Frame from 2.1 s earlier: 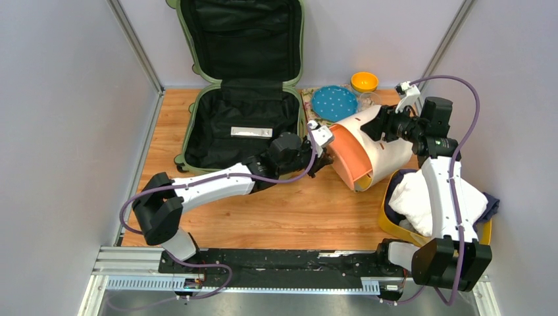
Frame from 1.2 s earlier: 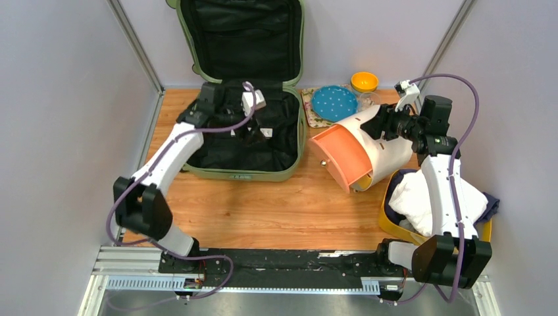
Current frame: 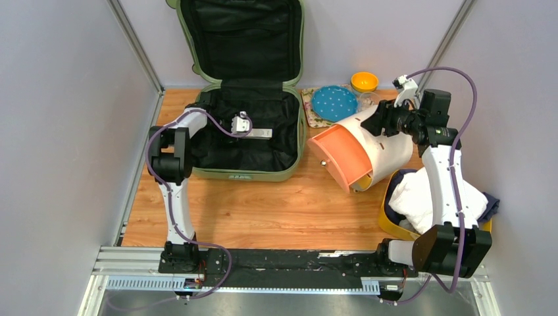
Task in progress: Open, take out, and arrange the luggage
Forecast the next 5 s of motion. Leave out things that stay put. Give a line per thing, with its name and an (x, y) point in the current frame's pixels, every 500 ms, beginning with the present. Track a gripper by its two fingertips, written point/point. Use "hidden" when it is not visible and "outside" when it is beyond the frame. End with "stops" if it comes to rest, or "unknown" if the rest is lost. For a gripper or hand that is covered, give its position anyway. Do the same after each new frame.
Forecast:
long white box: (251, 133) (251, 134) (245, 134) (242, 146) (241, 149) (246, 144) (283, 116) (305, 124) (323, 132) (344, 137) (342, 149)
left gripper: (238, 129)/(235, 137) (237, 129)/(235, 139) (228, 140)/(231, 148) (228, 153)/(233, 160) (228, 157)/(234, 163) (231, 152)/(236, 158) (270, 115)/(271, 123) (298, 116)/(293, 124) (318, 123)/(313, 131) (341, 130)/(335, 136) (342, 144)/(337, 152)

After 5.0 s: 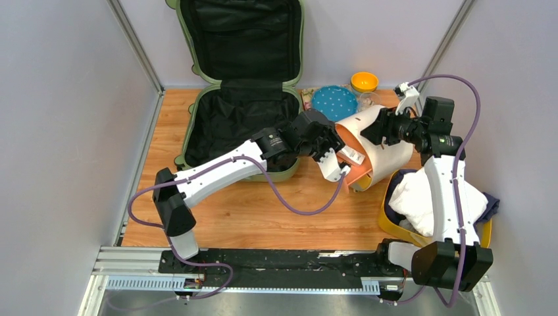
orange drawer: (341, 155) (341, 155) (341, 155) (341, 155) (341, 155) (341, 155) (341, 155) (349, 152) (361, 147) stops
left gripper: (342, 144)/(337, 152) (324, 118)/(314, 124) (305, 112)/(294, 119) (311, 129)/(301, 131) (321, 141)/(313, 143) (302, 150)/(293, 155) (310, 171)/(304, 174) (333, 166)/(329, 170) (352, 156)/(350, 162) (333, 147)/(334, 155) (305, 141)/(308, 149)

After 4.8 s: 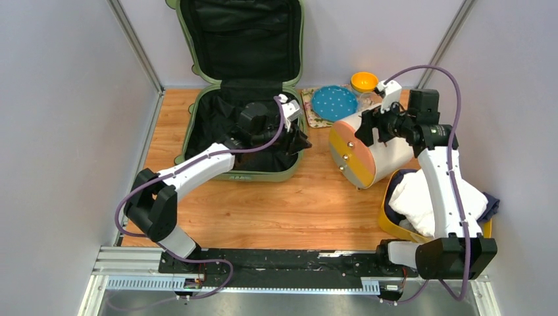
round cream drawer cabinet: (372, 146) (374, 144) (381, 139) (388, 134) (395, 129) (401, 121) (410, 112) (416, 108) stops
orange drawer: (361, 146) (364, 141) (372, 136) (379, 130) (386, 125) (396, 119) (411, 115) (420, 113) stops
yellow basket: (435, 211) (435, 211) (435, 211) (435, 211) (435, 211) (435, 211) (435, 211) (435, 211) (435, 211) (433, 210) (425, 197)
white towel: (437, 203) (437, 203) (437, 203) (437, 203) (437, 203) (437, 203) (437, 203) (437, 203) (435, 203) (430, 202) (420, 189)
navy blue cloth: (443, 208) (443, 208) (443, 208) (443, 208) (443, 208) (443, 208) (443, 208) (443, 208) (443, 207) (442, 204) (438, 192)
left gripper: (308, 138)/(311, 147) (303, 145)/(305, 153) (301, 144)/(304, 151) (300, 143)/(303, 150) (299, 141)/(302, 148) (297, 141)/(300, 148) (294, 142)/(297, 149) (292, 143)/(294, 150) stops
right gripper: (356, 135)/(369, 147) (359, 133)/(371, 146) (373, 139)/(384, 150) (386, 146)/(398, 155) (400, 153)/(411, 160) (415, 137)/(425, 148) (430, 117)/(440, 133) (433, 121)/(444, 139) (417, 152)/(430, 168) (395, 180)/(408, 194) (394, 163)/(406, 174)

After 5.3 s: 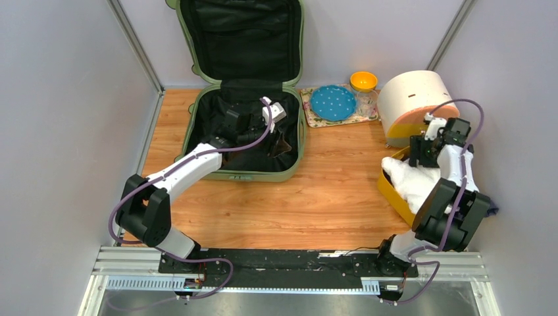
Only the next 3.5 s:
white towel: (425, 187) (430, 188) (430, 188) (431, 188) (435, 185) (441, 180) stops
navy blue cloth: (443, 191) (446, 198) (446, 199) (446, 200) (449, 199) stops
left gripper: (289, 143)/(291, 150) (288, 142)/(291, 149) (288, 142)/(291, 149) (288, 142)/(290, 149) (285, 140)/(288, 147) (281, 137)/(285, 144) (253, 118)/(255, 123) (224, 146)/(217, 147)
right gripper: (412, 165)/(424, 168) (414, 166)/(426, 169) (406, 165)/(419, 168) (399, 164)/(412, 167) (406, 153)/(419, 157) (422, 135)/(434, 142) (400, 119)/(414, 125) (339, 138)/(350, 143)

